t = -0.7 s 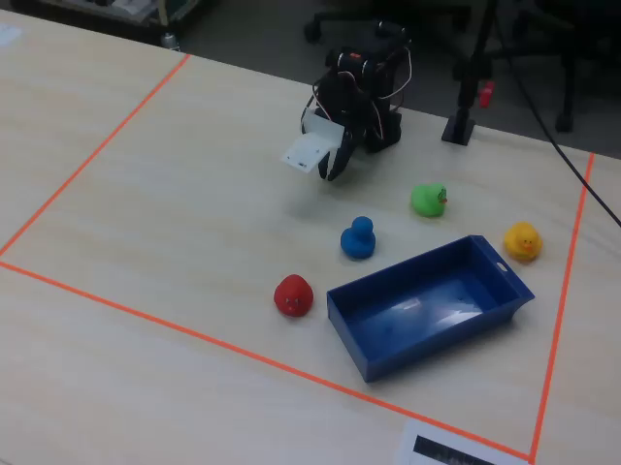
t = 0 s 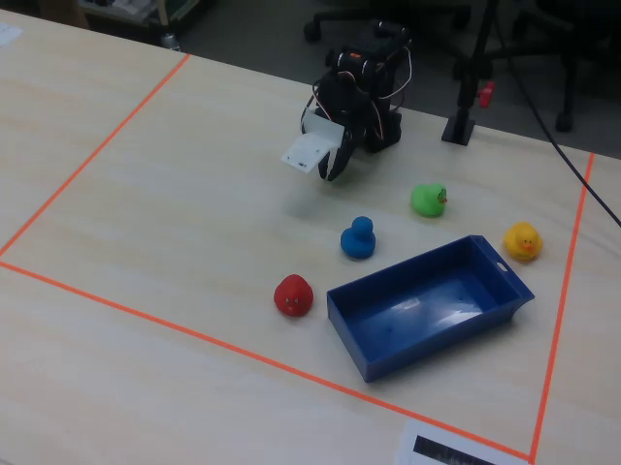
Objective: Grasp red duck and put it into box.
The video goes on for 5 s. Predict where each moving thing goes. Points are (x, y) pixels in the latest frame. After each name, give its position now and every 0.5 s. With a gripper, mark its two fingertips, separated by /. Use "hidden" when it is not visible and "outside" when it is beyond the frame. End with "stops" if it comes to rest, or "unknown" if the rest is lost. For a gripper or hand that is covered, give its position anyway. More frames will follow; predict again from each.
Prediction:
red rubber duck: (293, 295) (293, 295) (293, 295) (293, 295) (293, 295) (293, 295) (293, 295) (293, 295) (293, 295) (292, 295) (295, 258)
gripper: (327, 179)/(327, 179) (327, 179)/(327, 179) (327, 179)/(327, 179) (327, 179)/(327, 179) (314, 180)/(324, 185) (271, 187)/(302, 199) (294, 259)/(325, 274) (285, 276)/(316, 293) (272, 282)/(302, 300) (278, 294)/(308, 311) (281, 292)/(286, 295)

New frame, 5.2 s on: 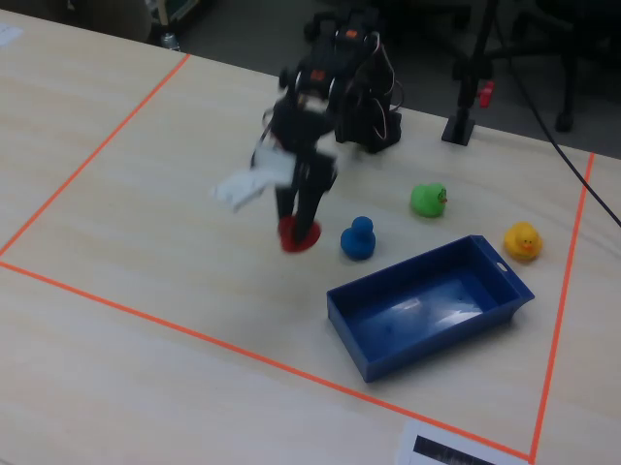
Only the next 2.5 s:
red rubber duck: (299, 233) (415, 242) (431, 316) (447, 307) stops
gripper: (288, 246)/(292, 249) (403, 246)/(409, 247) (377, 293)/(411, 307) (314, 196)/(314, 196) (333, 190)/(333, 190) (335, 182)/(335, 182)

